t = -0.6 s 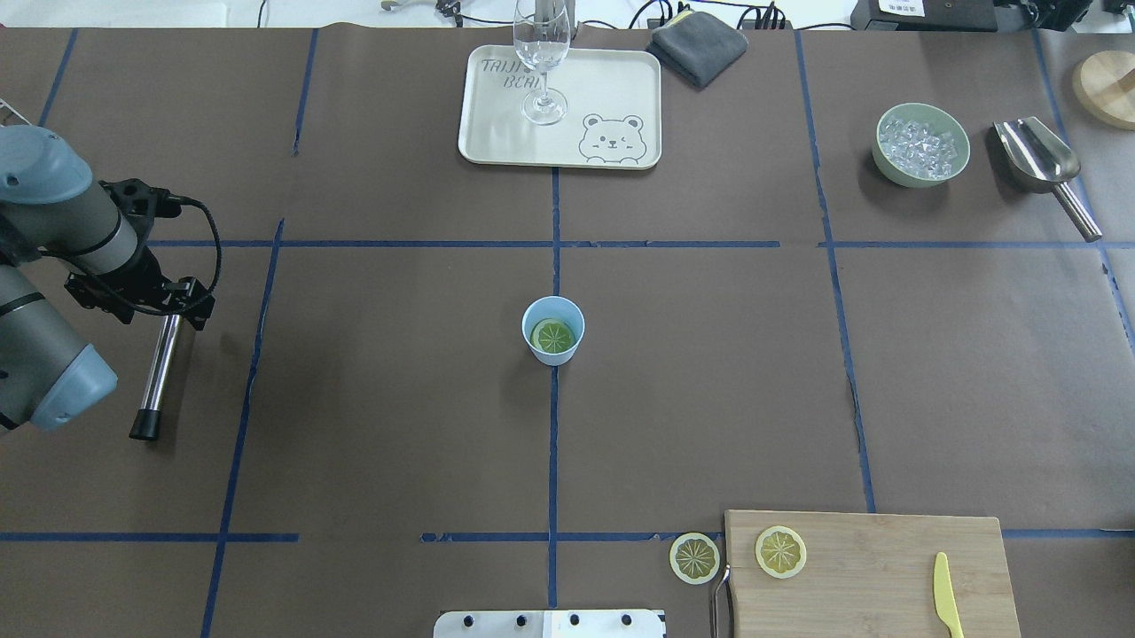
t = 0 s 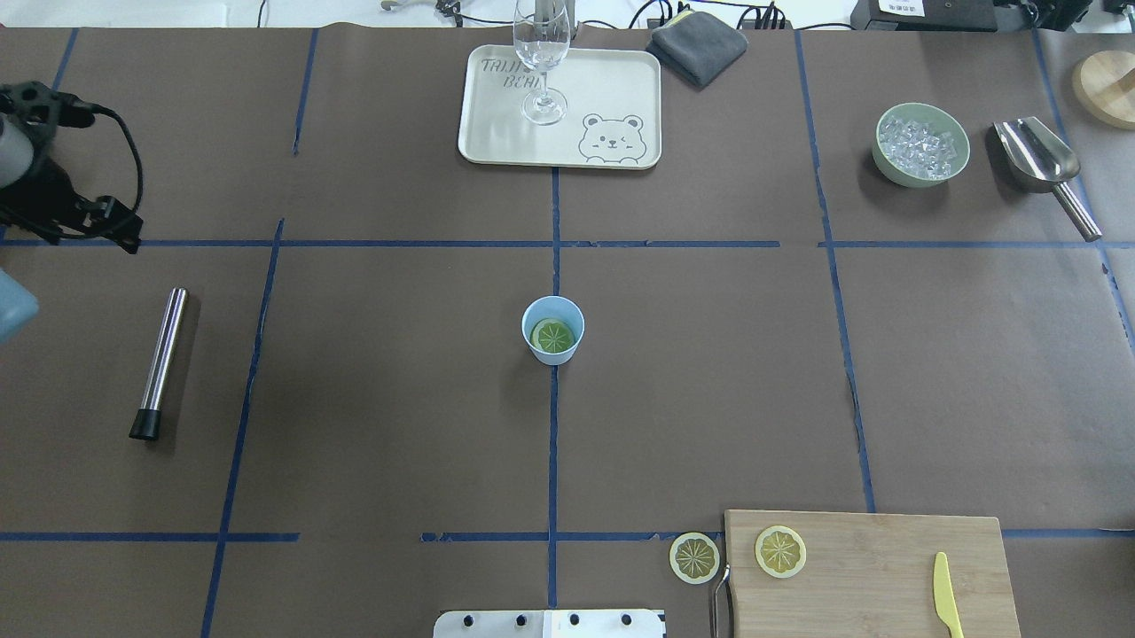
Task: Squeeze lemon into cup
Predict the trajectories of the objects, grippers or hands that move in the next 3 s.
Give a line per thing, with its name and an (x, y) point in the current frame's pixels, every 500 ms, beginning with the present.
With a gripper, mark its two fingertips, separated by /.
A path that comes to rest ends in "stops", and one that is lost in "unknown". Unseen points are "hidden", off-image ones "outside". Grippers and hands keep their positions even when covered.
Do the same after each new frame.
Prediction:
robot's left gripper: (63, 242)/(136, 251) outside outside outside stops

